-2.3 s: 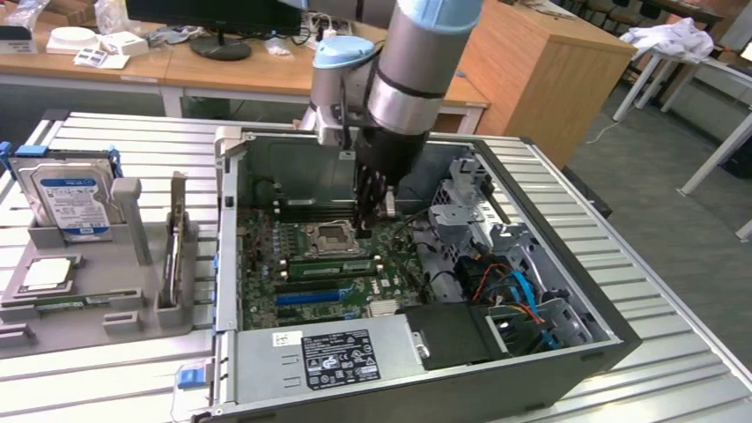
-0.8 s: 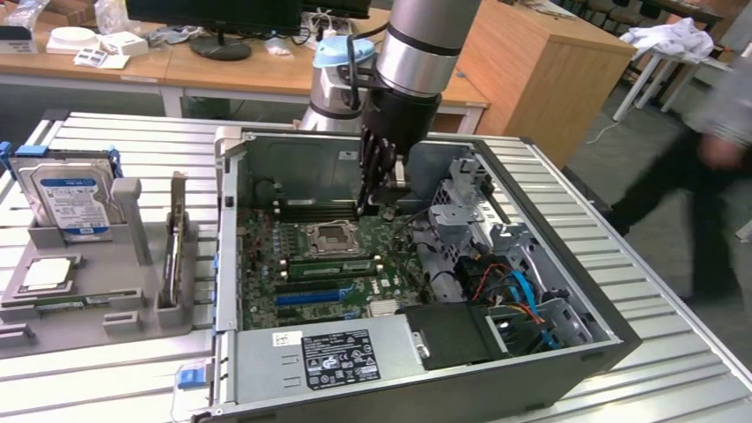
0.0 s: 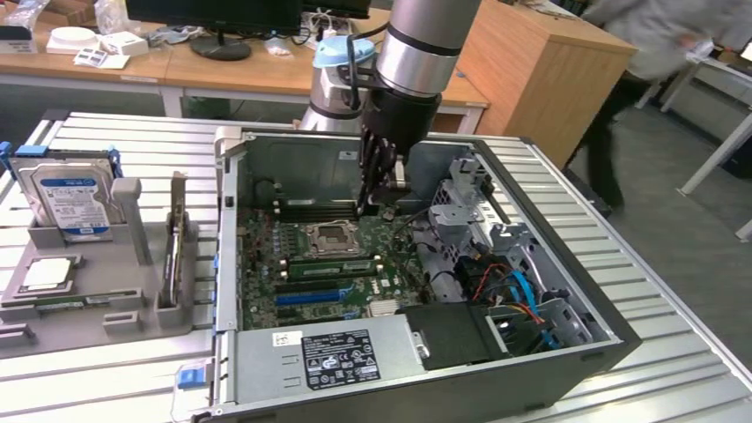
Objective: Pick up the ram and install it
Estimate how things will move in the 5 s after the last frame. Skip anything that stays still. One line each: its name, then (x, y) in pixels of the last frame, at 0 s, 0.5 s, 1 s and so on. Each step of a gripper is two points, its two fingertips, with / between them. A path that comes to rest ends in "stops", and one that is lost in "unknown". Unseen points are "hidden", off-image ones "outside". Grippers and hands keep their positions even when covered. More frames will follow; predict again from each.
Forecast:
black robot gripper: (368, 213)/(387, 201) (368, 212)/(387, 200) (369, 211)/(388, 200) (377, 211)/(396, 200) (385, 211)/(404, 200) (394, 211)/(412, 200) (394, 216)/(412, 204) (393, 220)/(411, 208) (391, 223)/(410, 211) (390, 229)/(408, 217) (388, 234)/(406, 222)

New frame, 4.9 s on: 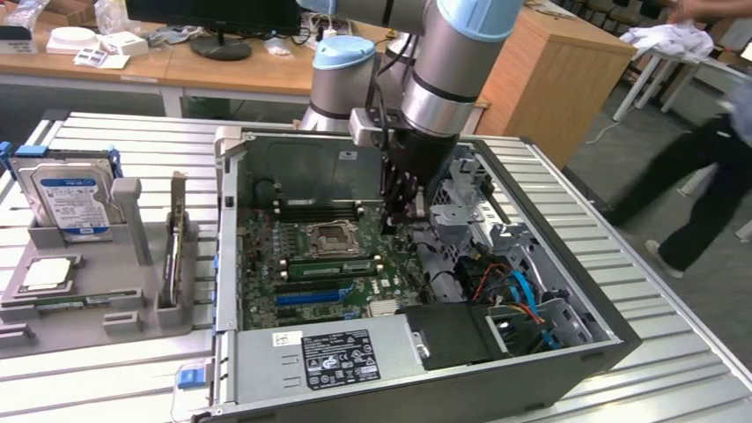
black robot gripper: (389, 233)/(407, 221) (387, 237)/(404, 226) (385, 242)/(402, 231) (383, 246)/(401, 235) (382, 250)/(399, 239) (381, 252)/(399, 240) (380, 254)/(397, 242) (380, 256)/(396, 244) stops

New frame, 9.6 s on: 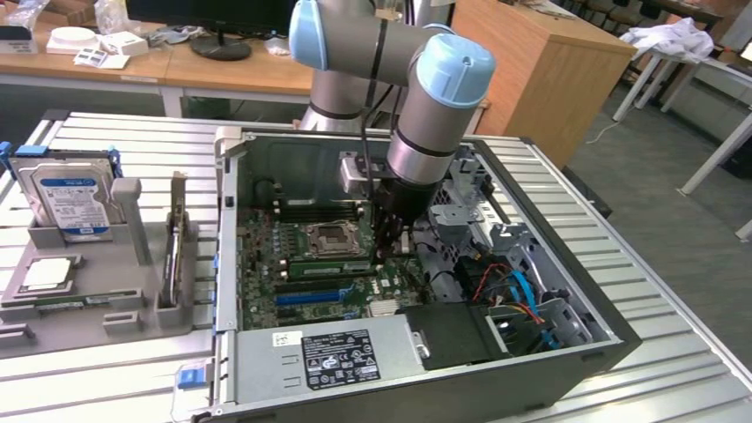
black robot gripper: (377, 264)/(392, 253) (379, 258)/(395, 246) (381, 251)/(398, 239) (382, 245)/(401, 233) (377, 242)/(395, 230) (366, 242)/(384, 230) (355, 242)/(373, 230) (345, 242)/(362, 230) (335, 242)/(351, 231) (329, 244)/(345, 232) (324, 245)/(340, 234)

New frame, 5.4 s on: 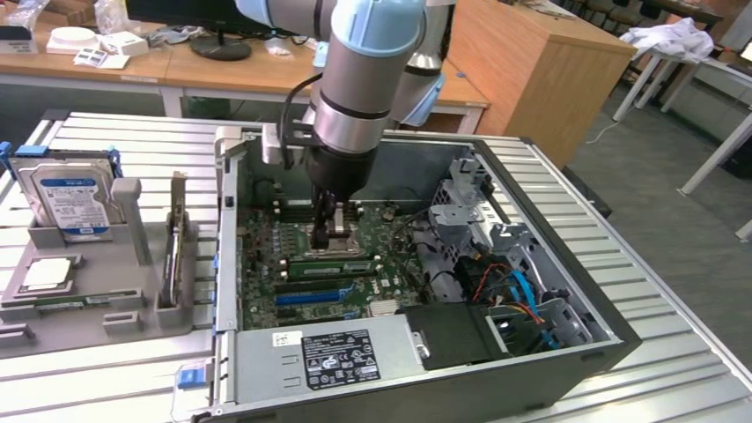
black robot gripper: (320, 247)/(335, 235) (319, 249)/(334, 237) (318, 251)/(333, 240) (318, 254)/(332, 243) (318, 257)/(332, 246) (317, 259)/(331, 247) stops

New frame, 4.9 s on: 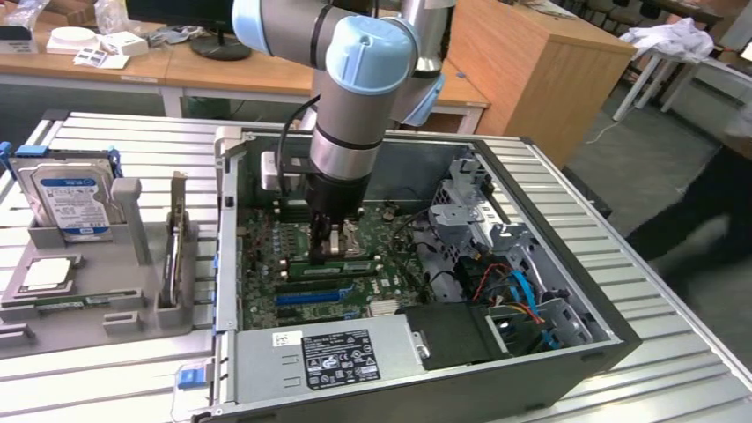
black robot gripper: (316, 263)/(330, 251) (316, 264)/(330, 252) (316, 264)/(330, 253) (316, 265)/(330, 253) (316, 265)/(330, 254) (317, 262)/(331, 251) (317, 257)/(332, 245) (318, 251)/(333, 240) (320, 242)/(335, 230) (322, 232)/(338, 219) (325, 221)/(341, 208)

